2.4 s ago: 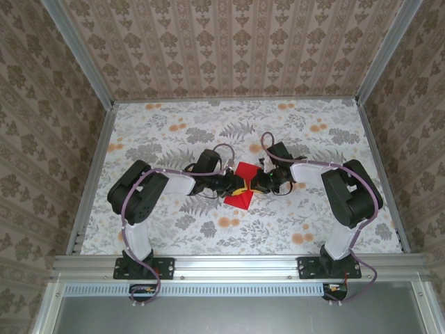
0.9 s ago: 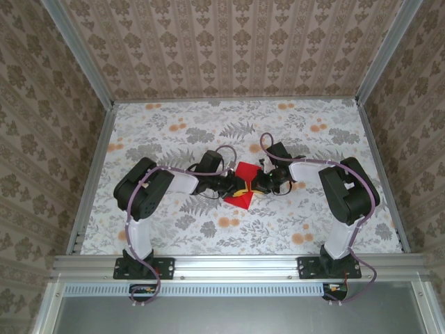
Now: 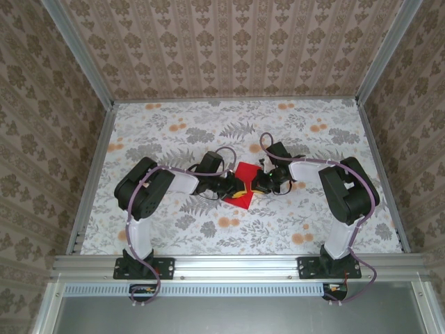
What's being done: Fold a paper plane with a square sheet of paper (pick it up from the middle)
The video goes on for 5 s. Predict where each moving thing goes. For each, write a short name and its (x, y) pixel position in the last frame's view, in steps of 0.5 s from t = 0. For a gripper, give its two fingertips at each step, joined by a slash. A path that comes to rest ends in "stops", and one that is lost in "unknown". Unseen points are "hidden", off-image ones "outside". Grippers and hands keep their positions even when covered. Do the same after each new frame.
robot's left gripper: (244, 193)/(246, 191) (244, 193)/(245, 192) (241, 193)/(242, 192) (241, 193)/(241, 193) (240, 185)/(241, 184) (235, 189)/(236, 188) (227, 178)/(228, 177) (237, 178)/(237, 177) (235, 187)/(235, 187) stops
robot's right gripper: (252, 190)/(253, 190) (253, 185)/(256, 186) (250, 190)/(251, 191) (246, 192)/(247, 192) (247, 192)/(248, 192) (247, 192)/(248, 192) (247, 192)/(248, 192) (247, 192)/(248, 192) (244, 188)/(246, 188) (236, 197)/(238, 197) (239, 201)/(240, 201)

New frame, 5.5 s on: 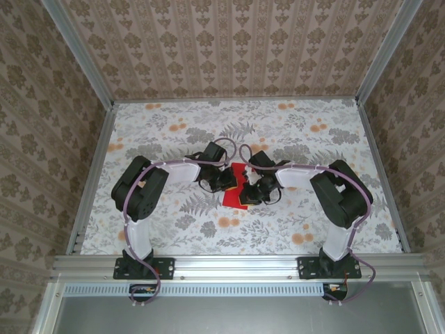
robot's left gripper: (235, 187)/(235, 187) (235, 188)/(235, 188) (235, 188)/(235, 188) (235, 188)/(235, 188) (236, 188)/(236, 188) (239, 187)/(239, 187) (241, 194)/(241, 194) (228, 184)/(230, 183) (217, 174)/(222, 172) (223, 185)/(230, 181) (227, 187)/(234, 182)
robot's right gripper: (241, 205)/(242, 205) (242, 201)/(243, 201) (238, 197)/(240, 198) (246, 209)/(247, 209) (244, 203)/(245, 204) (245, 206)/(246, 206) (245, 206)/(246, 206) (246, 207)/(247, 207) (243, 196)/(248, 197) (248, 186)/(256, 188) (251, 187)/(252, 187)

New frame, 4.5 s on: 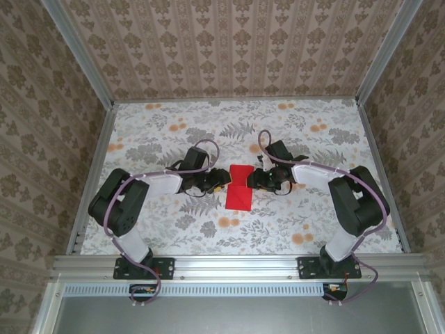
red folded paper: (240, 187) (240, 186) (241, 185) (229, 176) (212, 166) (191, 166) (203, 177) (209, 179) (209, 179) (213, 182) (223, 188)
robot's left gripper: (223, 186)/(230, 181) (227, 187)/(234, 182) (232, 189)/(238, 185) (236, 183)/(236, 183) (206, 162)/(206, 162) (197, 164)/(197, 164) (212, 176)/(214, 177) (220, 176)/(235, 179) (168, 173)/(189, 166) (150, 179)/(171, 167) (157, 181)/(176, 169)
robot's right gripper: (248, 186)/(256, 188) (250, 187)/(251, 187) (252, 185)/(253, 186) (253, 180)/(262, 183) (260, 167)/(278, 171) (270, 164)/(289, 169) (279, 164)/(299, 171) (276, 162)/(295, 169) (220, 173)/(234, 173) (189, 189)/(201, 188) (212, 206)/(221, 200)

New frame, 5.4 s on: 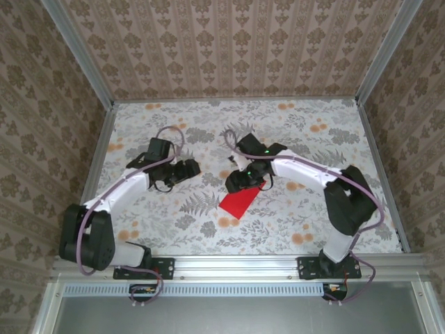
red folded paper: (243, 196) (243, 196) (237, 190) (234, 187) stops
robot's left gripper: (183, 178)/(197, 171) (213, 185)/(225, 182) (217, 186)/(227, 183) (223, 182)/(226, 181) stops
robot's right gripper: (229, 190)/(241, 187) (245, 181)/(255, 183) (235, 175)/(244, 175) (231, 170)/(239, 170) (246, 186)/(257, 190) (242, 194)/(253, 199) (241, 203)/(250, 207) (240, 204)/(247, 208) (242, 200)/(249, 204) (244, 201)/(246, 203) (242, 197)/(242, 197)

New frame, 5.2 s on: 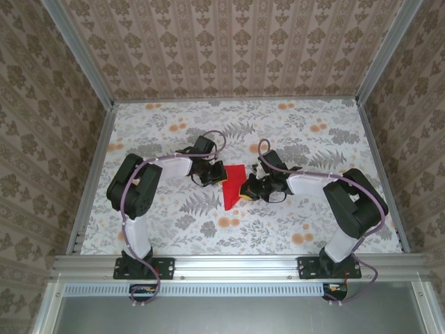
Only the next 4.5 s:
robot's left gripper: (224, 180)/(225, 179) (224, 180)/(225, 179) (224, 180)/(225, 179) (224, 180)/(225, 179) (224, 180)/(225, 179) (224, 180)/(225, 179) (224, 180)/(225, 179) (224, 180)/(225, 180) (224, 180)/(225, 179) (208, 181)/(211, 179)
robot's right gripper: (239, 195)/(240, 195) (233, 192)/(234, 193) (231, 191)/(232, 192) (230, 190)/(230, 190) (229, 192)/(230, 193) (229, 192)/(229, 192) (228, 191)/(229, 192) (229, 192)/(229, 193) (228, 192)/(230, 193) (225, 190)/(231, 192)

